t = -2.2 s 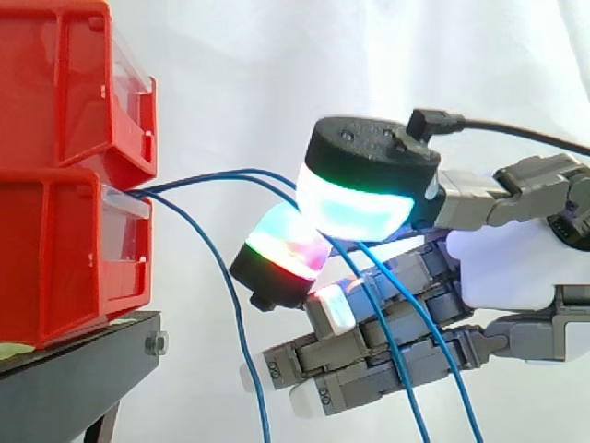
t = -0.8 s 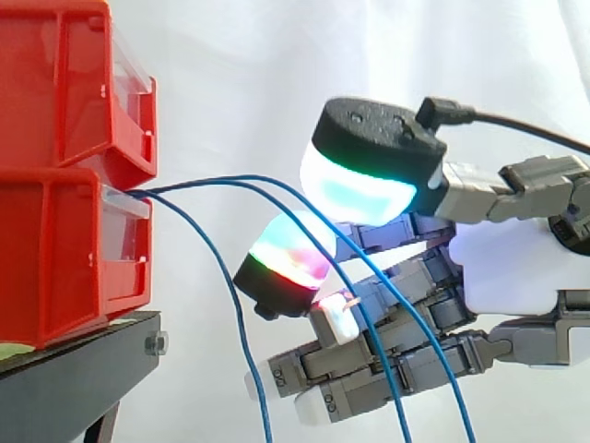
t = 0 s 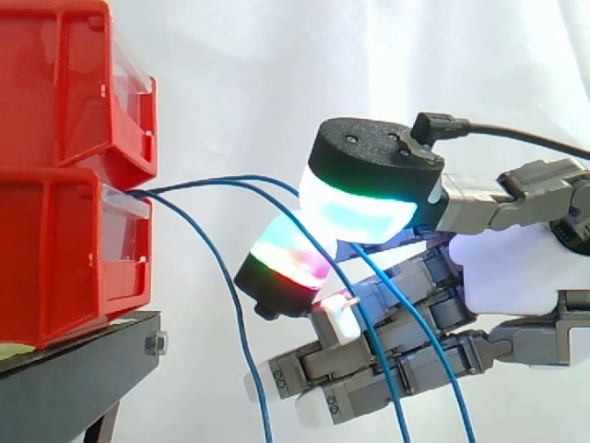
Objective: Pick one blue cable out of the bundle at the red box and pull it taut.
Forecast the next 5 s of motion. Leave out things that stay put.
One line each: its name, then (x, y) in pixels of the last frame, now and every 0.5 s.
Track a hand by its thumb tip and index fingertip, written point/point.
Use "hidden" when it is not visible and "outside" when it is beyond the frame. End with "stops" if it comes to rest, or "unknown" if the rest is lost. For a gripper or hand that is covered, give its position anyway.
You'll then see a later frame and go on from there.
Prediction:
blue cable: (346, 239) (351, 240) (357, 242) (369, 247) (374, 239) (375, 227) (371, 224) (383, 232) (400, 219) (404, 216) (396, 218)
blue cable with tape tag: (315, 243) (221, 293) (223, 293) stops
five-fingered robot hand: (333, 217)/(305, 234) (324, 152)/(310, 237) (315, 189)/(313, 239) (316, 197)/(312, 238) (314, 188)/(307, 226) (309, 172)/(301, 209) (308, 172)/(301, 208) (322, 185)/(315, 219) (339, 175)/(335, 208) (350, 177)/(345, 207) (359, 194)/(347, 212)

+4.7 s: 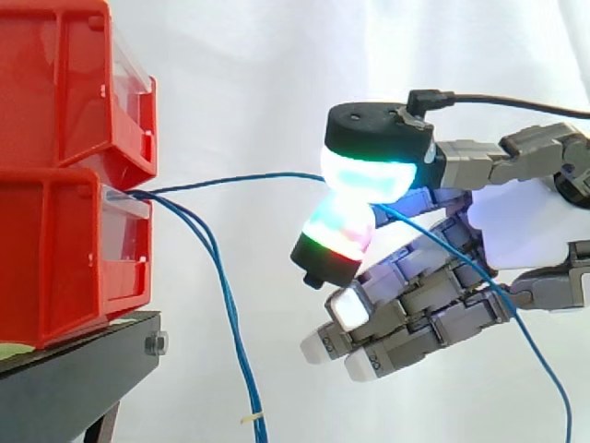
blue cable: (403, 219) (392, 217) (376, 225) (366, 231) (369, 232) (375, 231) (381, 231) (377, 230) (372, 231) (372, 234) (381, 229)
five-fingered robot hand: (352, 183)/(347, 210) (364, 202)/(347, 213) (355, 179)/(337, 223) (347, 171)/(330, 229) (349, 191)/(333, 228) (353, 195)/(337, 225) (357, 199)/(341, 222) (358, 196)/(340, 223) (354, 193)/(337, 225) (352, 194)/(335, 225) (353, 189)/(337, 217)

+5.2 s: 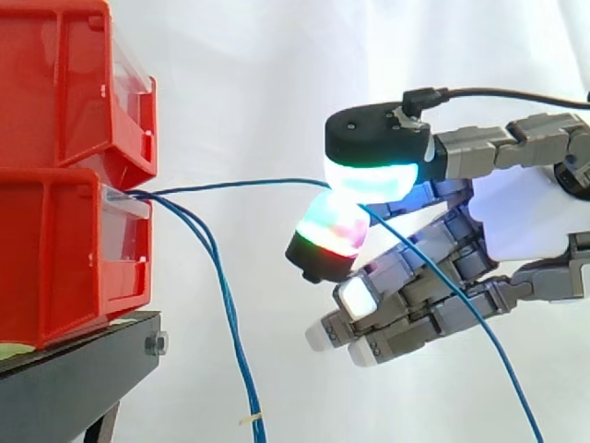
blue cable: (386, 226) (401, 189) (413, 158) stops
five-fingered robot hand: (355, 186)/(338, 211) (371, 152)/(355, 177) (384, 124)/(369, 149) stops

